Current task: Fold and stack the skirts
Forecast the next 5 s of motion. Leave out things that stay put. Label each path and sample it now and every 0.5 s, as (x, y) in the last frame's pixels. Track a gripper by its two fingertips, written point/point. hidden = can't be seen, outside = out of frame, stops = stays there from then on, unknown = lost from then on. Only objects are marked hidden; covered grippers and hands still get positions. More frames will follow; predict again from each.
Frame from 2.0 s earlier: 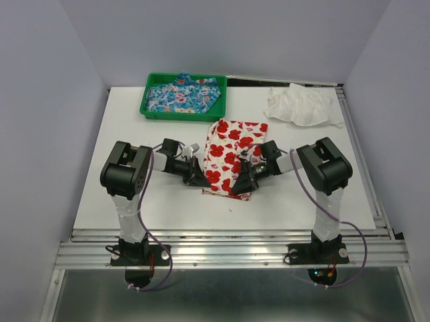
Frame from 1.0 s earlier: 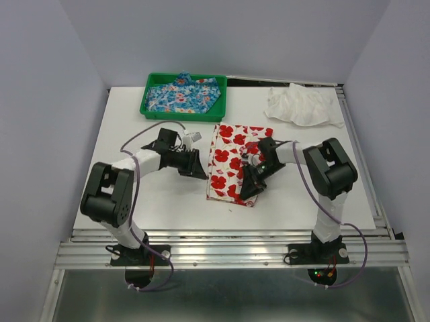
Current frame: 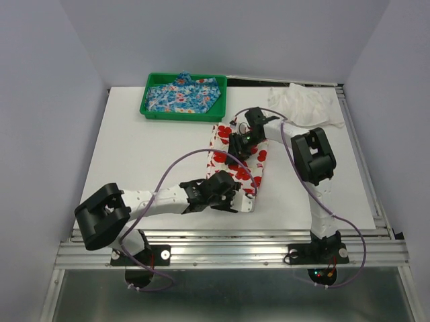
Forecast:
white skirt with red flowers: (236, 164) (235, 164) (235, 171) (237, 189) (238, 193) (236, 196) (235, 195) (234, 195) (234, 196) (234, 195) (235, 192)
robot's left gripper: (228, 186)/(226, 199) (231, 192)/(229, 202) (233, 203)/(233, 203) (235, 219)/(235, 219) (234, 221)/(234, 221) (240, 187)/(240, 188) (237, 180)/(236, 180) (236, 167)/(236, 177) (227, 175)/(230, 182) (224, 177)/(227, 179) (220, 181)/(222, 181)
robot's right gripper: (226, 164)/(230, 165) (225, 166)/(229, 167) (226, 174)/(229, 175) (222, 154)/(226, 154) (235, 157)/(238, 155) (234, 172)/(235, 171) (234, 176)/(234, 175) (234, 175)/(235, 175) (229, 161)/(233, 159) (239, 158)/(243, 157) (245, 189)/(249, 190)

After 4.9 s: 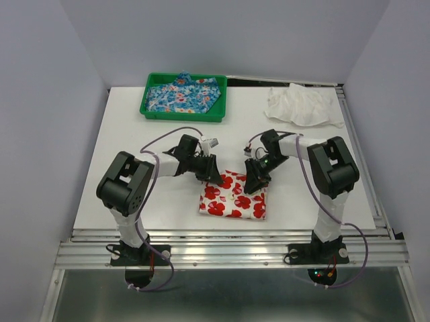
white skirt with red flowers: (233, 195) (241, 177) (245, 170) (245, 170) (244, 170) (242, 169) (241, 168) (240, 170) (239, 172) (237, 175) (234, 178)
robot's left gripper: (220, 181)/(223, 182) (225, 162)/(228, 162) (207, 143)/(223, 146) (215, 167)/(221, 166) (255, 155)/(256, 156) (239, 137)/(251, 146) (223, 123)/(235, 135) (229, 127)/(238, 140) (229, 134)/(238, 145) (231, 139)/(239, 150) (234, 142)/(240, 155)
robot's right gripper: (244, 192)/(248, 193) (249, 159)/(255, 159) (256, 141)/(273, 138) (263, 164)/(279, 162) (265, 161)/(278, 164) (260, 156)/(270, 158) (259, 145)/(267, 146) (255, 148)/(260, 150) (256, 153)/(257, 153) (252, 154)/(253, 154) (248, 152)/(249, 152)

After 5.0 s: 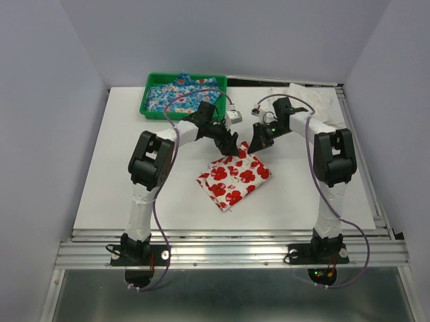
white skirt with red flowers: (234, 178) (233, 178) (233, 178) (231, 176) (229, 173) (228, 171) (228, 171) (226, 168) (228, 165) (233, 154) (248, 129)
robot's left gripper: (234, 142)/(240, 154) (236, 147)/(240, 159) (237, 147)/(240, 157) (240, 156)/(240, 156) (237, 154)/(237, 155) (235, 148)/(235, 149) (234, 148)/(235, 149) (233, 146)/(234, 146) (234, 145)/(234, 146) (222, 128)/(232, 138) (207, 106)/(220, 121)
robot's right gripper: (248, 152)/(249, 152) (247, 154)/(247, 154) (245, 154)/(245, 154) (245, 153)/(246, 153) (250, 150)/(262, 151) (247, 158)/(256, 163) (247, 152)/(255, 158) (244, 155)/(248, 162) (245, 155)/(248, 159) (253, 140)/(254, 141) (264, 117)/(265, 117)

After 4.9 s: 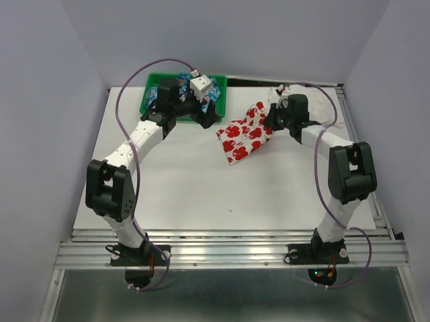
white skirt with red flowers: (247, 134) (254, 112) (270, 99) (286, 86) (295, 96) (298, 99) stops
blue floral skirt: (183, 95) (183, 95) (183, 95) (183, 95) (183, 95) (183, 95) (183, 95) (183, 95) (183, 95) (184, 94) (185, 86)
robot's left gripper: (208, 103)/(221, 117) (204, 123)/(217, 135) (203, 124)/(217, 137) (203, 124)/(217, 136) (203, 125)/(217, 137) (202, 127)/(216, 139) (178, 107)/(196, 116) (164, 76)/(183, 82) (176, 100)/(192, 104) (178, 103)/(193, 108) (187, 110)/(187, 110)
robot's right gripper: (264, 121)/(265, 121) (270, 95)/(271, 95) (279, 78)/(281, 78) (300, 74)/(301, 74) (317, 89)/(318, 89) (314, 99)/(321, 102) (318, 93)/(336, 98) (327, 83)/(349, 83) (312, 113)/(330, 118) stops

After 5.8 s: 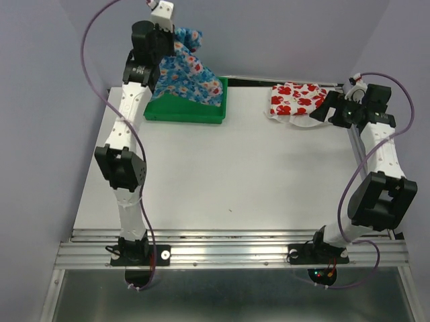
blue floral skirt: (186, 74) (187, 98) (201, 173) (204, 178) (204, 178) (204, 177) (210, 173) (229, 168) stops
robot's left gripper: (174, 37)/(174, 37) (188, 51)/(188, 51) (211, 140)/(211, 141) (191, 128)/(202, 136) (182, 168)/(192, 180) (177, 177)/(185, 181) (180, 151)/(180, 151) (194, 144)/(200, 159) (229, 192)/(226, 205) (253, 189)/(249, 197) (248, 194)/(244, 203)
robot's right gripper: (311, 114)/(328, 118) (305, 111)/(318, 111) (275, 143)/(286, 140) (258, 162)/(269, 156) (227, 200)/(233, 180) (226, 188)/(228, 179) (250, 153)/(250, 153) (267, 156)/(267, 156) (266, 160)/(266, 160) (264, 166)/(264, 166) (263, 168)/(263, 168)

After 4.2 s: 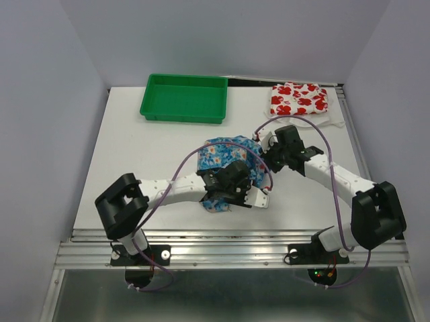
blue floral skirt: (229, 169) (228, 170) (227, 170) (225, 169) (221, 169) (216, 174) (215, 173) (214, 173) (213, 175) stops
robot's left gripper: (243, 188)/(241, 198) (249, 193)/(246, 201) (247, 196)/(243, 204) (239, 198)/(239, 198) (243, 152)/(243, 152) (243, 159)/(243, 159) (239, 158)/(239, 158) (232, 157)/(232, 157) (239, 165)/(239, 165) (240, 168)/(240, 168) (240, 168)/(240, 168)
robot's right gripper: (265, 164)/(265, 164) (263, 168)/(263, 168) (264, 168)/(264, 168) (261, 169)/(267, 163) (256, 155)/(268, 135) (252, 160)/(257, 135) (243, 162)/(246, 142) (236, 156)/(238, 140) (240, 166)/(244, 146) (244, 171)/(245, 151) (240, 174)/(239, 157)

